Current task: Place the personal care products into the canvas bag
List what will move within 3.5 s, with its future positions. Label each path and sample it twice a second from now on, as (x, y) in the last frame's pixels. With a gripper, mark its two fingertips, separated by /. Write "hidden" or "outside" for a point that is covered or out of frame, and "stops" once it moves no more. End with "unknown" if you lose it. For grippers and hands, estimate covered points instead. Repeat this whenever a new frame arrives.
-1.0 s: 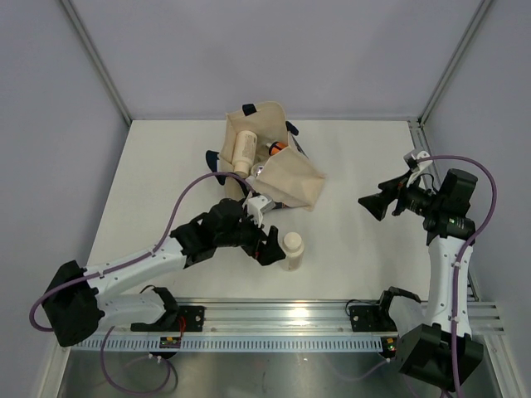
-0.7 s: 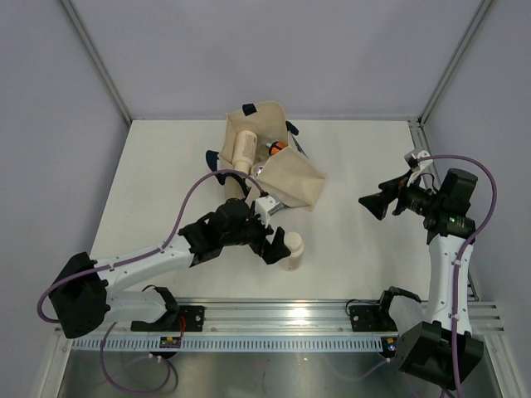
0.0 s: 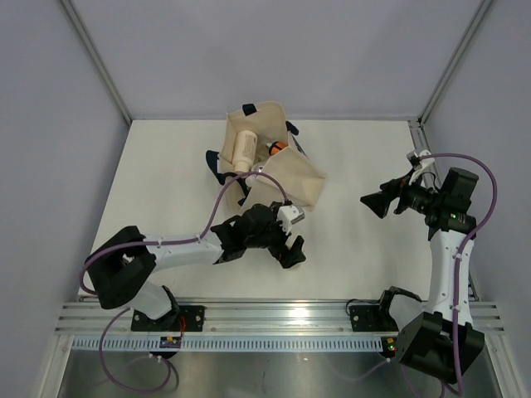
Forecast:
cream plastic bottle: hidden (299, 254) (295, 246) (278, 181) (251, 146) (258, 147) (266, 135) (267, 130)
robot's left gripper: (291, 236)/(305, 257) (303, 236)/(313, 251) (297, 229)/(308, 236) (274, 163)/(282, 161) (228, 106)/(241, 101) (257, 134)/(271, 132) (248, 103)/(270, 104) (200, 148)/(228, 157)
robot's right gripper: (362, 198)/(380, 186) (363, 197)/(382, 186) (364, 197)/(383, 186) (364, 197)/(383, 186) (364, 198)/(383, 187) (365, 198)/(383, 187) (367, 198)/(387, 187) (396, 183)/(427, 181)

